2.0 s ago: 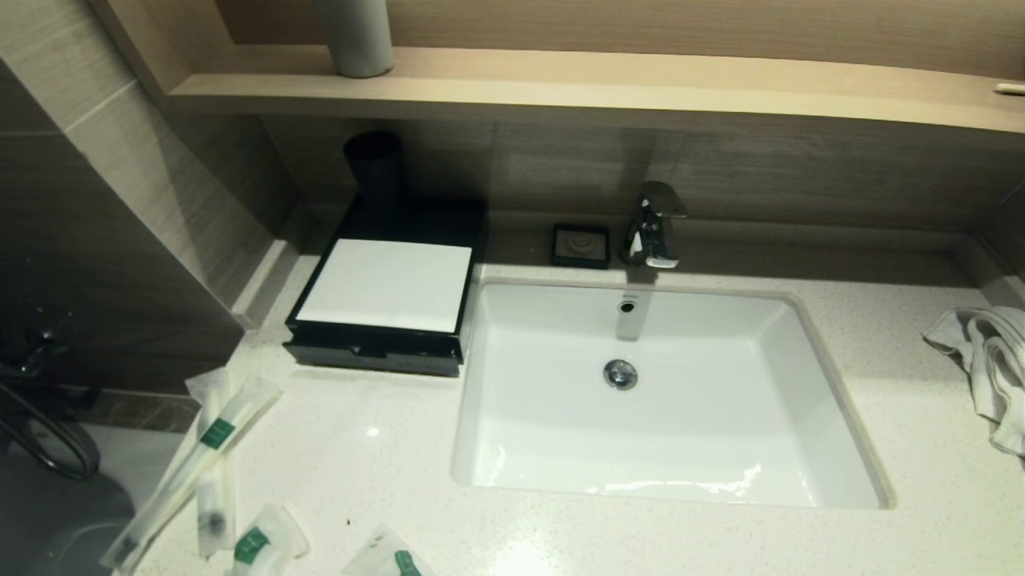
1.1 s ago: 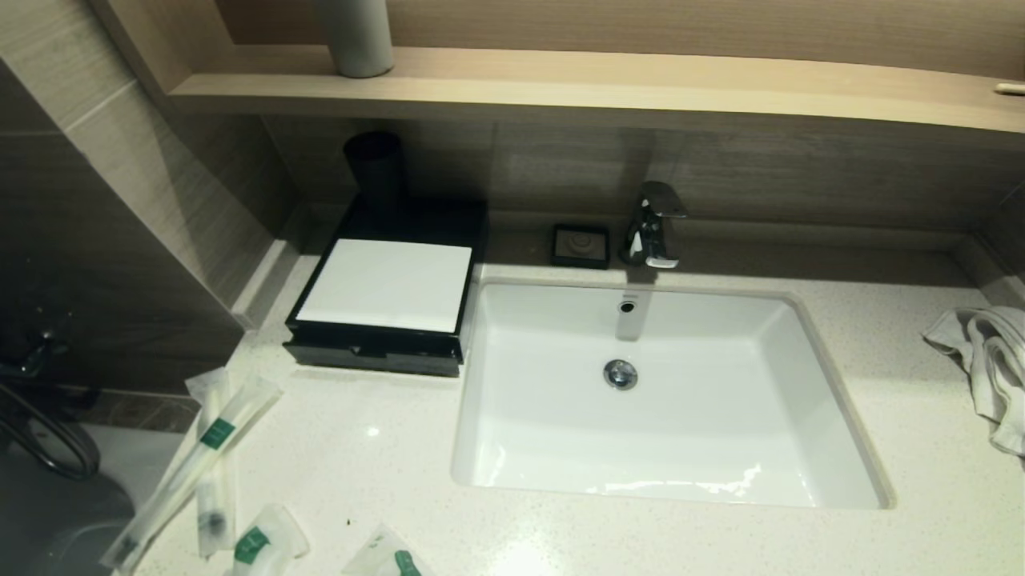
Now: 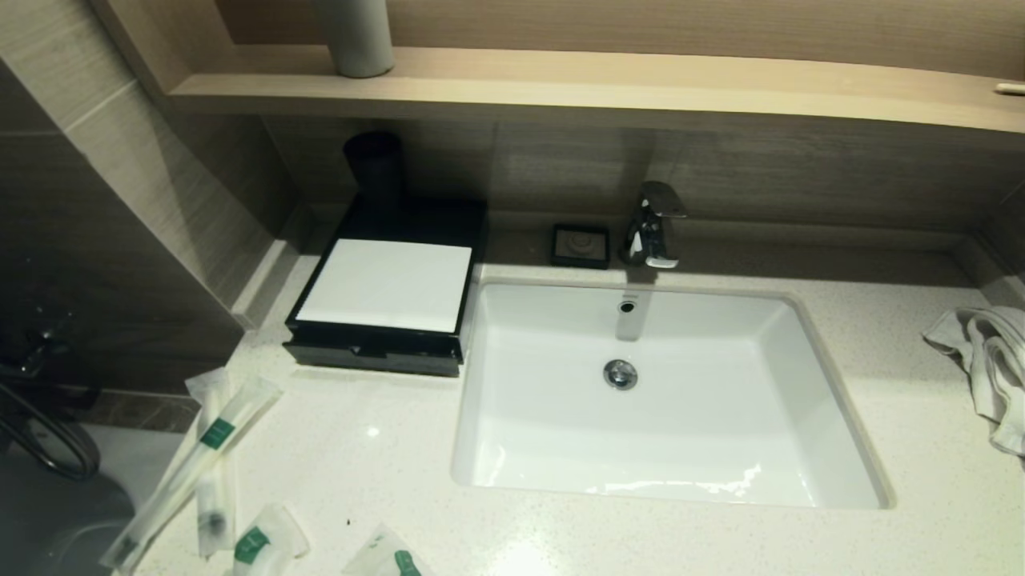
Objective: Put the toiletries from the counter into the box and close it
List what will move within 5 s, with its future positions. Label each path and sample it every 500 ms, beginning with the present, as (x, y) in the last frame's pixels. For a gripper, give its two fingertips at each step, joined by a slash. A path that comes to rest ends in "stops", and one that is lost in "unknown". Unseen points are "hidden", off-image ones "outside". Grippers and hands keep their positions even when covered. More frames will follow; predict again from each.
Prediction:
robot's left gripper: outside outside outside outside (150, 531)/(153, 532) (180, 574)/outside outside (215, 550)/(217, 551) (233, 508)/(235, 508) (269, 423)/(271, 424) (313, 385)/(315, 385)

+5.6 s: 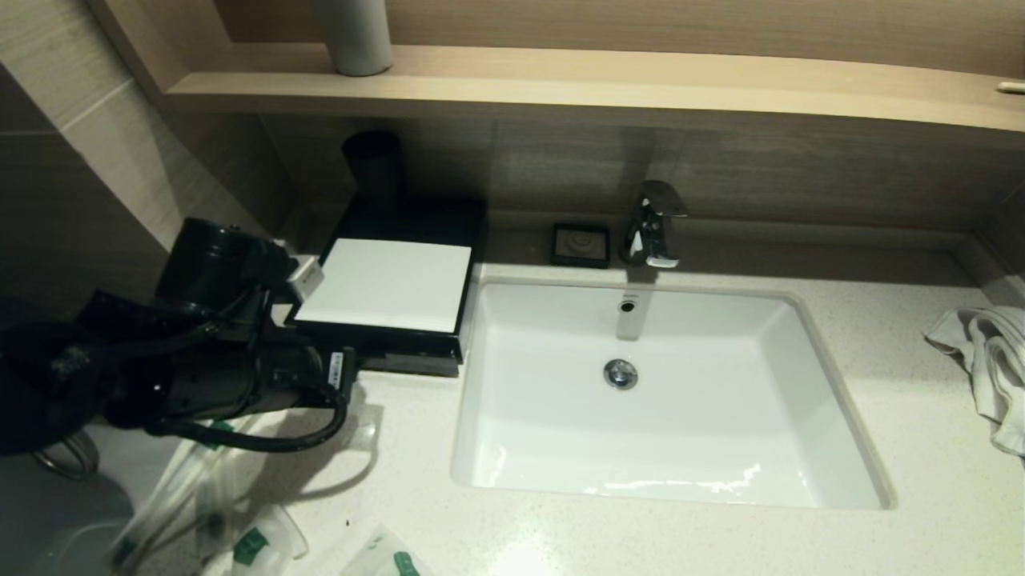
black box drawer: (386, 304) (386, 304) (386, 304) (386, 304) (386, 304) (386, 305) (385, 306) (384, 307) (382, 316) (378, 332) (374, 346)
robot's left gripper: (342, 372)/(344, 372) (347, 353)/(349, 353) (359, 350)/(361, 350) (364, 346)/(366, 346) (367, 347)/(369, 346) (369, 347)/(370, 347) (373, 344)/(375, 344) (375, 347)/(377, 347) (373, 356)/(375, 356) (365, 371)/(367, 371) (356, 389)/(358, 389)

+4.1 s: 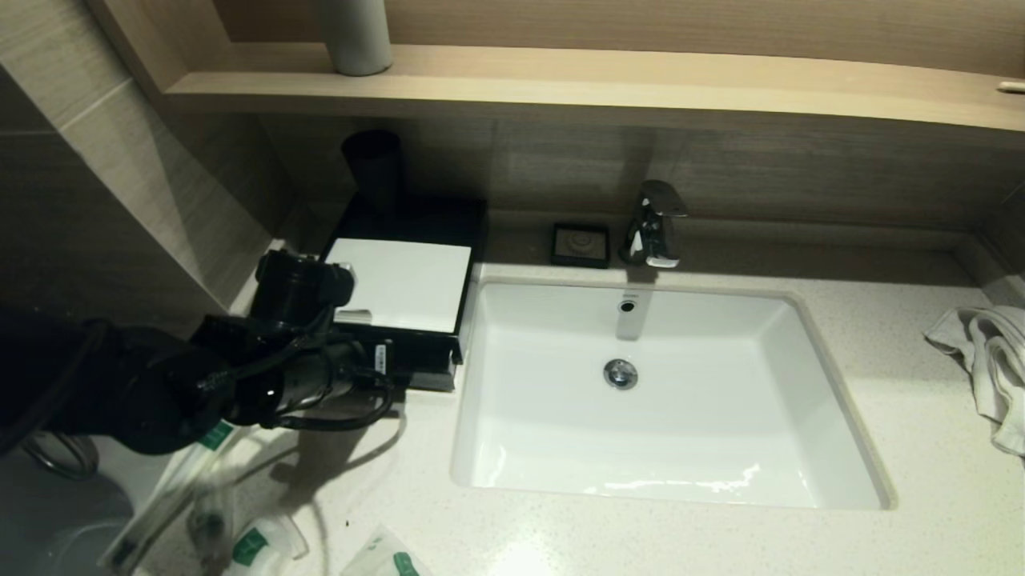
black box drawer: (381, 318) (377, 336) (374, 349) (369, 365) (364, 379) (361, 391) stops
robot's left gripper: (371, 359)/(373, 359) (362, 376)/(364, 376) (355, 391)/(357, 391) (346, 409)/(348, 409) (338, 424)/(340, 424) (331, 438)/(333, 438) (325, 436)/(327, 436) (328, 430)/(330, 430) (356, 469)/(359, 470) (341, 513)/(343, 514) (360, 541)/(363, 543)

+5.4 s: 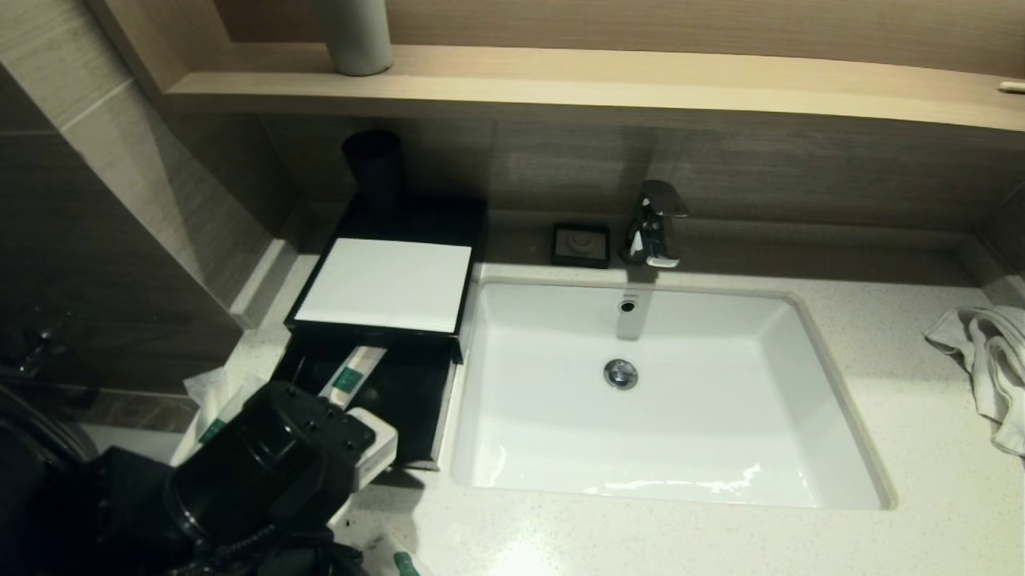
robot's left gripper: (354, 552)/(356, 553) (350, 552)/(352, 553) (331, 521)/(376, 562) (347, 489)/(418, 544) (344, 502)/(421, 569) (346, 511)/outside (325, 521)/outside (324, 518)/outside (346, 544)/outside (366, 523)/(463, 574) (346, 526)/(443, 574)

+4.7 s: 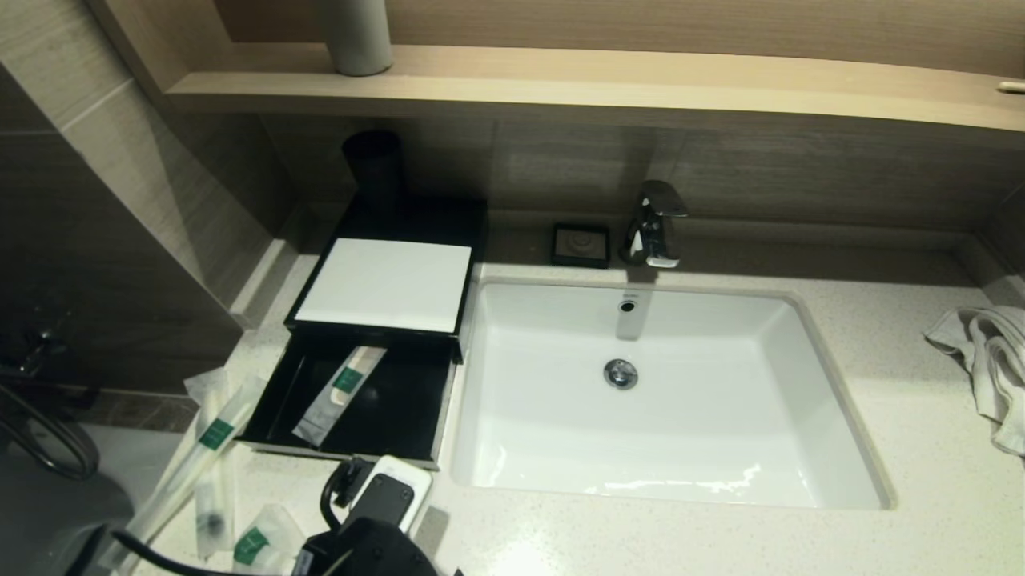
small white toiletry packet with green label: hidden (392, 563) (392, 563) (392, 563) (392, 563) (391, 563) (389, 562) (385, 558) (378, 544) (378, 478) (392, 416)
robot's left gripper: (362, 522)/(459, 572) (341, 532)/(440, 574) (337, 539)/(438, 574) (335, 543)/outside (331, 550)/outside (330, 551)/outside (359, 555)/(414, 570) (386, 562)/(388, 563) (375, 543)/(378, 544) (367, 464)/(369, 464) (388, 403)/(390, 403)

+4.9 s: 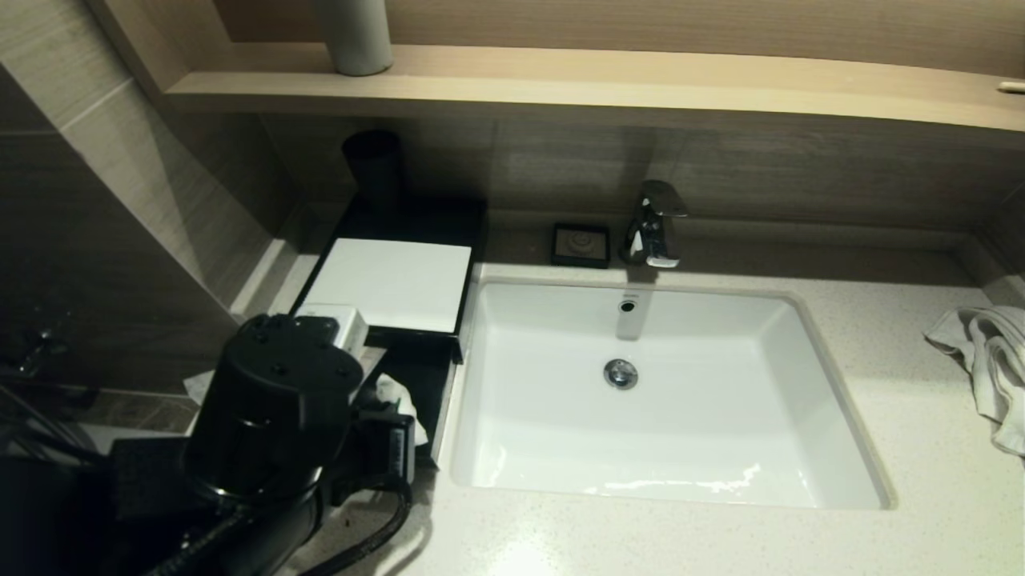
robot's left gripper: (385, 404)/(388, 404) (391, 402)/(393, 402) (393, 394)/(395, 394) (397, 392)/(400, 392) (400, 389)/(402, 390) (395, 390)/(408, 392) (370, 382)/(433, 387) (347, 376)/(422, 383) (372, 402)/(375, 402) (379, 412)/(381, 413) (387, 412)/(390, 412)

